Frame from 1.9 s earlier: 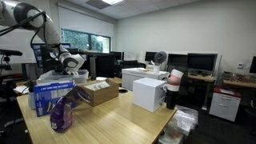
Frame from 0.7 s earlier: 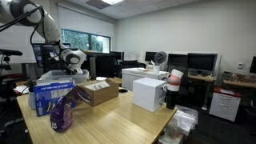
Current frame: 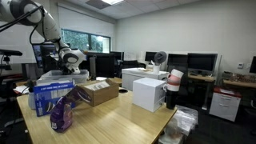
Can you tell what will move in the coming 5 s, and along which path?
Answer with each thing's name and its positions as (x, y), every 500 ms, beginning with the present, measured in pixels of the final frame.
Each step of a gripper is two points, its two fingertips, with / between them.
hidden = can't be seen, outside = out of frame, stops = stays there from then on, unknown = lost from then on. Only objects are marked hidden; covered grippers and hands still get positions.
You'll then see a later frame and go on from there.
gripper: (58, 84)/(60, 79) (52, 87)/(55, 81) (50, 87)/(52, 82) (49, 88)/(52, 82) (48, 88)/(50, 83) (48, 90)/(49, 85) (49, 90)/(49, 85) (53, 90)/(52, 85) (57, 89)/(55, 85) (62, 88)/(60, 86) (68, 89)/(67, 87)

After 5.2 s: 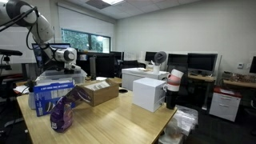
gripper: (68, 89)/(68, 87) (69, 86)/(69, 85) (69, 83)/(68, 82) (69, 84)/(69, 82) (68, 87)/(69, 85) (70, 88)/(70, 85) (71, 88)/(71, 86) (70, 88)/(70, 87) (70, 84)/(70, 84) (73, 72)/(72, 71) (77, 66)/(77, 66)

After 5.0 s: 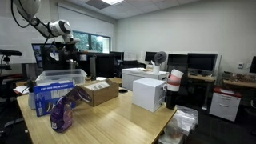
gripper: (77, 66)/(77, 66) (77, 71)/(78, 71) (72, 79)/(73, 78) (69, 83)/(69, 82) (69, 85)/(69, 84) (71, 85)/(71, 84) (71, 85)/(71, 83) (71, 85)/(71, 84) stops

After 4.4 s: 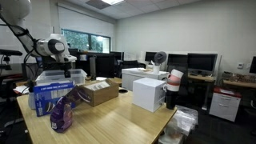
clear plastic container: (61, 78) (61, 78) (61, 78) (61, 78) (61, 78) (61, 78) (61, 78) (61, 78) (60, 78) (63, 78) (67, 78)
gripper: (70, 86)/(71, 85) (70, 87)/(70, 84) (70, 83)/(70, 79) (69, 73)/(69, 70) (66, 72)/(66, 69) (63, 75)/(62, 72) (61, 78)/(60, 76) (60, 78)/(60, 78) (62, 78)/(61, 78) (65, 79)/(65, 78) (70, 78)/(69, 78)

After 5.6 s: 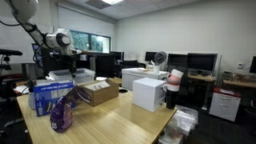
clear plastic container: (71, 78) (74, 77) (76, 77) (78, 77) stops
gripper: (75, 77)/(74, 77) (79, 77)/(78, 77) (82, 77)/(82, 77) (84, 77)/(83, 77) (85, 78)/(84, 78) (86, 81)/(83, 80) (86, 75)/(81, 74) (83, 68)/(78, 68) (77, 60)/(73, 61) (72, 54)/(67, 55) (63, 51)/(59, 52)

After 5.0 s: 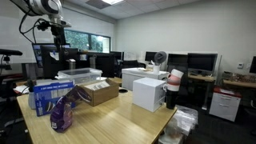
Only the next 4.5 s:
gripper: (63, 51)/(59, 52) (54, 53)/(50, 53) (50, 56)/(48, 56) (51, 57)/(48, 56) (56, 56)/(51, 57) (65, 55)/(57, 55) (67, 52)/(57, 51) (66, 45)/(56, 47) stops

